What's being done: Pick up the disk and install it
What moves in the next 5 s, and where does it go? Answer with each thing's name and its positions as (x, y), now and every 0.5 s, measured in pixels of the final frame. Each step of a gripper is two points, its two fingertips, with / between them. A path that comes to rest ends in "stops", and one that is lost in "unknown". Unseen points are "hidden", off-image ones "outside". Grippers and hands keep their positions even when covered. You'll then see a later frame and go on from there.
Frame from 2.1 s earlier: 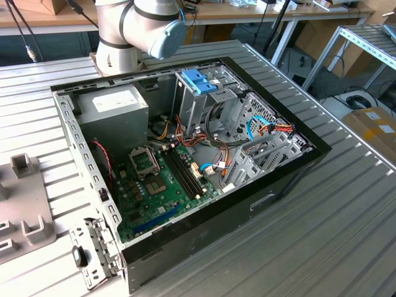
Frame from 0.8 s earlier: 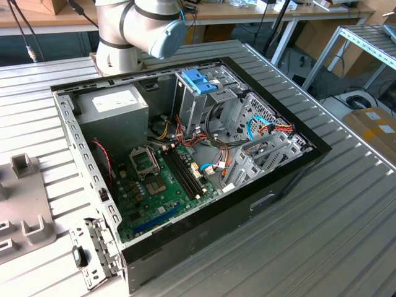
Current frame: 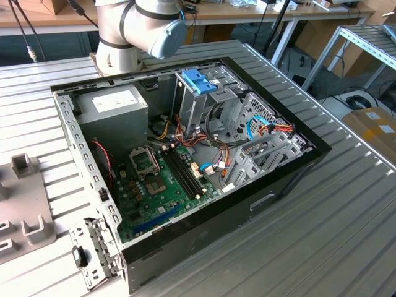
hard disk in blue caddy: hidden hidden hidden (2, 77) (3, 73) (4, 70) (5, 66) (6, 63) (7, 59) (9, 56) (10, 53)

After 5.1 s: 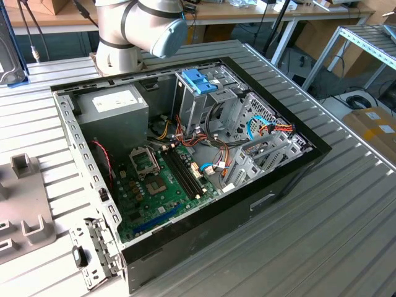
hard disk in blue caddy: (10, 53) (11, 51) (13, 49) (15, 48) (16, 46) (18, 45) (20, 44) (22, 44) (23, 44) (25, 43) (26, 43)

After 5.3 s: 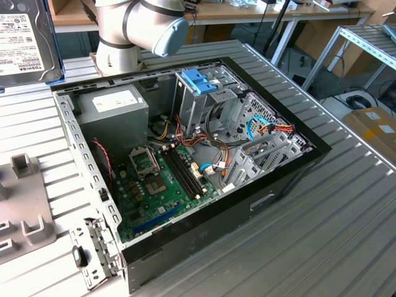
hard disk in blue caddy: (27, 43) (29, 42) (30, 42) (32, 42) (34, 42) (35, 42) (37, 42) (38, 41) (40, 41) (42, 40) (44, 40)
gripper: outside outside outside outside outside outside outside outside (1, 2)/(3, 10) (5, 2)/(7, 10) (9, 3)/(11, 10)

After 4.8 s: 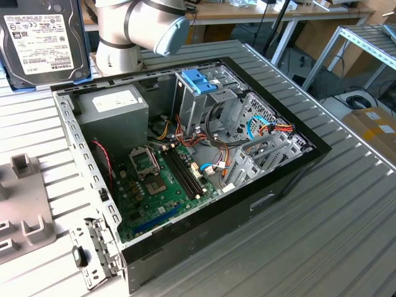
hard disk in blue caddy: (43, 40) (46, 40) (48, 40) (50, 39) (53, 39) (57, 39) (59, 37) (61, 35) (60, 33) (60, 31) (60, 29)
gripper: (7, 2)/(10, 10) (11, 3)/(14, 10) (15, 3)/(18, 10) (19, 3)/(22, 10) (23, 3)/(26, 10) (29, 3)/(32, 10) (34, 3)/(37, 9) outside/(38, 6) outside/(37, 4) outside/(37, 2) outside/(38, 2)

